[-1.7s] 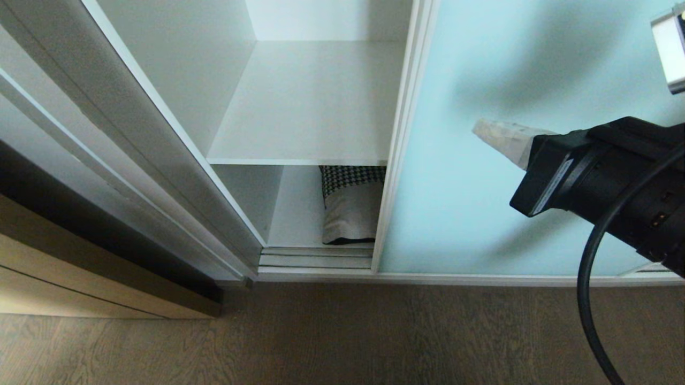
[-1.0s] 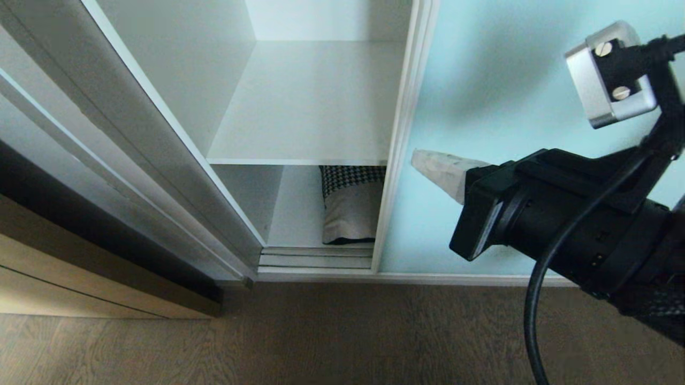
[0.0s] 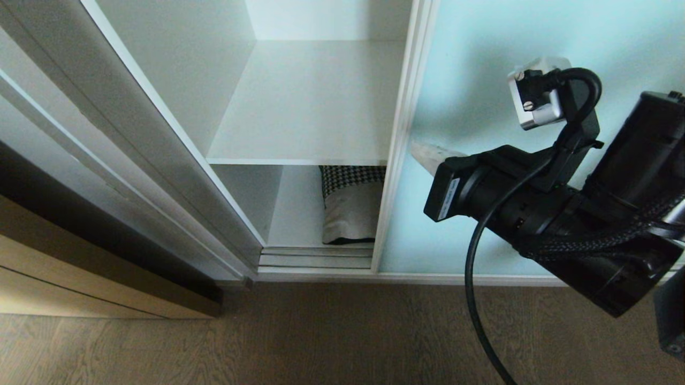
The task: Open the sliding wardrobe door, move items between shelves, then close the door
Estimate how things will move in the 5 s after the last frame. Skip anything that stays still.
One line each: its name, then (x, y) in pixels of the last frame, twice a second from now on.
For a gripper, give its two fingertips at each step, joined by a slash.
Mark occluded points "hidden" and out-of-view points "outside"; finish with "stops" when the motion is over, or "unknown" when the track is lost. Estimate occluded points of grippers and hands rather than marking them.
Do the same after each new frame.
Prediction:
light blue sliding wardrobe door: (536, 137) (536, 137) (536, 137) (536, 137) (533, 136) (522, 135) (507, 133) (490, 130) (477, 128) (471, 127) (471, 127)
robot's right gripper: (414, 141)/(415, 141) (407, 129)/(408, 129) (403, 128)/(405, 128) (421, 122)/(422, 122) (418, 116)/(419, 116) (389, 127)/(390, 127) (335, 147)/(336, 146) (346, 128)/(347, 128) (579, 82)/(581, 82) outside outside

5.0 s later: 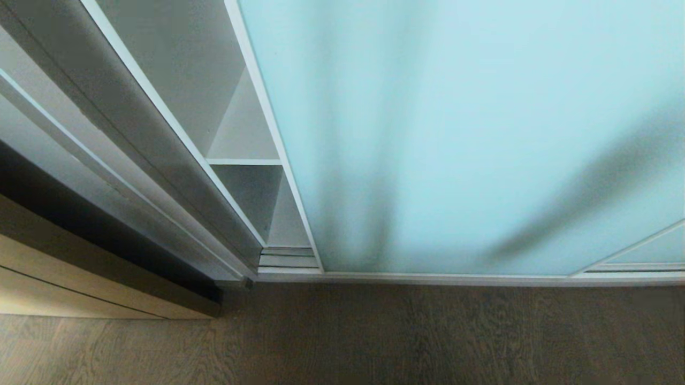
robot's left gripper: outside outside outside outside outside outside outside outside outside (123, 1)/outside (221, 30)/(222, 30)

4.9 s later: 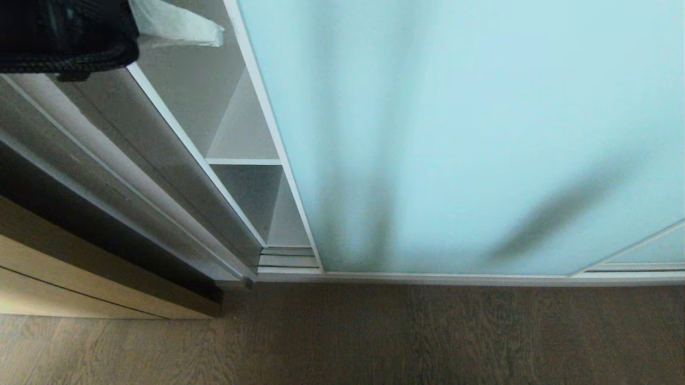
light blue sliding wardrobe door: (471, 127) (471, 127) (469, 127) (457, 125) (435, 121) (424, 119) (418, 119) stops
robot's left gripper: (213, 26)/(213, 25) (264, 46)/(266, 45) (263, 45)/(264, 44) (211, 23)/(212, 22) (169, 7)/(170, 6) (126, 4)/(127, 3) (84, 17)/(85, 16) (58, 20)/(60, 20) outside outside (112, 12)/(113, 11)

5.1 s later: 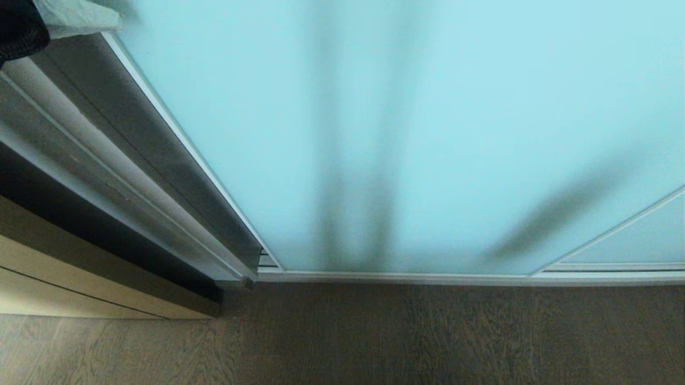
light blue sliding wardrobe door: (416, 119) (414, 119) (405, 117) (396, 116) stops
robot's left gripper: (112, 15)/(113, 14) (94, 9)/(95, 8) (76, 17)/(77, 16) (66, 15)/(67, 14) outside outside outside outside outside outside outside

